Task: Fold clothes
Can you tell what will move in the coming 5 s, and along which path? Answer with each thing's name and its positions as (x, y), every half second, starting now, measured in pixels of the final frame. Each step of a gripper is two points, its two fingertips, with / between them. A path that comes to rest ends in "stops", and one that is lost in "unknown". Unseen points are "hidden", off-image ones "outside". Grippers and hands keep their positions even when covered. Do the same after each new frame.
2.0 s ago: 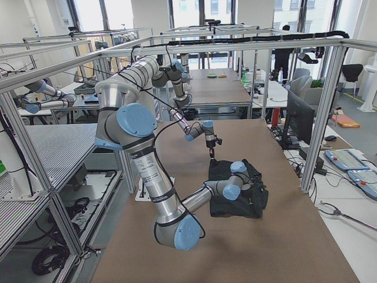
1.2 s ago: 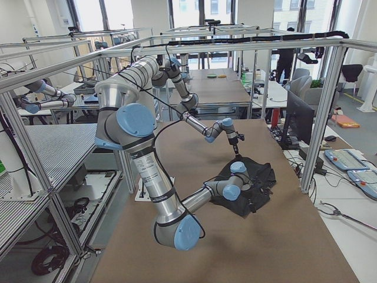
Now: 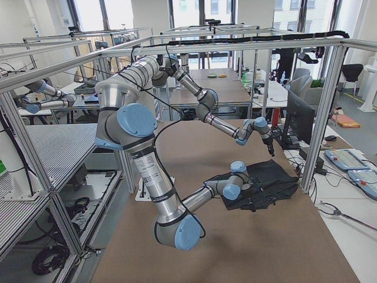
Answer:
black shirt: (254, 185) (255, 185) (256, 185) (257, 185) (257, 185) (257, 186) (255, 186) (250, 188) (246, 189) (242, 190) (242, 190)
left gripper: (272, 156)/(274, 156) (269, 155)/(271, 155) (265, 154)/(268, 154) (262, 153)/(265, 153) (262, 153)/(264, 153) (262, 153)/(264, 153) (261, 153)/(264, 153) (261, 153)/(263, 153) stops
right gripper: (253, 212)/(255, 211) (248, 211)/(250, 210) (244, 210)/(246, 210) (239, 209)/(241, 209) (236, 209)/(238, 209) (234, 209)/(236, 208) (230, 209)/(232, 208) (221, 208)/(223, 208) (212, 208)/(214, 208) (204, 207)/(207, 207) (205, 201)/(207, 200)

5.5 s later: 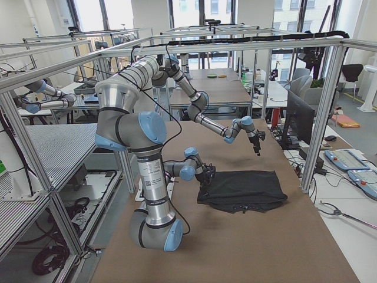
right gripper: (206, 195)/(208, 194) (209, 195)/(211, 195) (210, 196)/(212, 196) (209, 196)/(212, 196) (209, 196)/(211, 196) (208, 197)/(210, 197) (207, 198)/(209, 197) (206, 199)/(209, 198) (210, 200)/(213, 200) (214, 202)/(217, 201) (231, 200)/(234, 199)

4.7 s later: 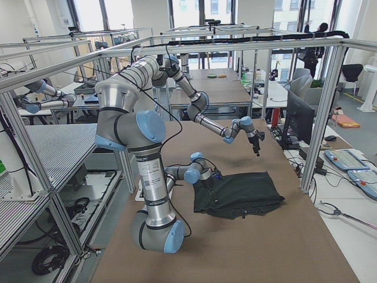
left gripper: (257, 156)/(259, 156) (257, 156)/(259, 156) (257, 156)/(259, 155) (257, 156)/(259, 155) (257, 156)/(259, 155) (249, 158)/(252, 157) (238, 161)/(241, 161) (228, 164)/(231, 164) (223, 167)/(225, 166) (222, 169)/(224, 168) (221, 171)/(223, 170)
right gripper: (216, 202)/(218, 202) (239, 198)/(241, 198) (248, 200)/(250, 200) (253, 204)/(256, 203) (259, 207)/(261, 206) (258, 204)/(261, 203) (255, 199)/(258, 198) (252, 193)/(255, 192) stops

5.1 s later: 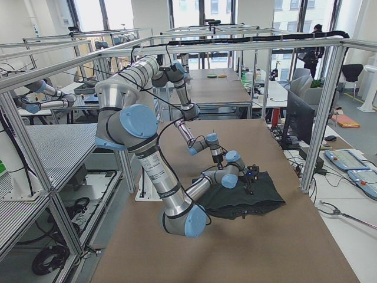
left gripper: (220, 172)/(223, 171) (222, 167)/(224, 166) (223, 162)/(225, 162) (221, 159)/(223, 159) (212, 160)/(214, 159) (205, 162)/(208, 161) (201, 165)/(203, 164) (198, 167)/(200, 166) stops
right gripper: (250, 195)/(253, 193) (249, 195)/(252, 194) (249, 195)/(251, 194) (242, 194)/(245, 192) (226, 189)/(230, 188) (217, 188)/(220, 186) (215, 189)/(218, 188) (213, 191)/(217, 189) (213, 191)/(216, 190) (210, 194)/(213, 193) (202, 201)/(206, 200)

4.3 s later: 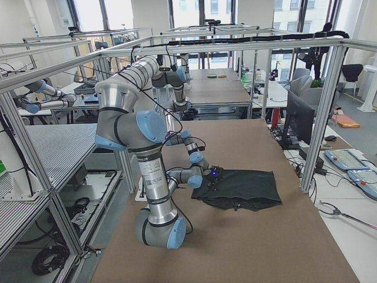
right gripper: (213, 191)/(216, 190) (205, 198)/(209, 197) (200, 203)/(203, 201) (198, 202)/(201, 201) (196, 201)/(199, 200) (195, 200)/(198, 200) (196, 200)/(197, 200) (196, 200)/(197, 200) (196, 200)/(198, 199) (196, 198)/(198, 198) (194, 195)/(196, 194)

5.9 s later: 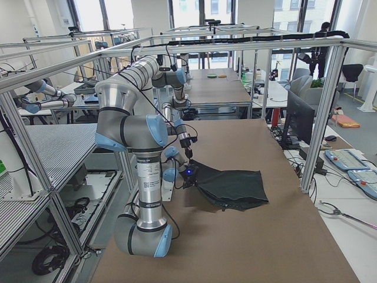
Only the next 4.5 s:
black shirt: (230, 187) (224, 185) (229, 186) (233, 186) (237, 186) (238, 187) (240, 187) (241, 187) stops
left gripper: (190, 159)/(191, 159) (196, 147)/(198, 147) (210, 143)/(212, 143) (224, 146)/(226, 146) (238, 151)/(240, 150) (245, 154)/(247, 154) (252, 157)/(253, 157) (251, 156)/(254, 155) (251, 155)/(254, 154) (244, 143)/(247, 143)
right gripper: (188, 186)/(190, 186) (189, 179)/(190, 178) (203, 178)/(205, 178) (219, 178)/(221, 177) (236, 178)/(238, 177) (242, 183)/(244, 182) (248, 189)/(250, 188) (250, 190)/(252, 189) (251, 191)/(254, 190) (256, 196)/(259, 195)

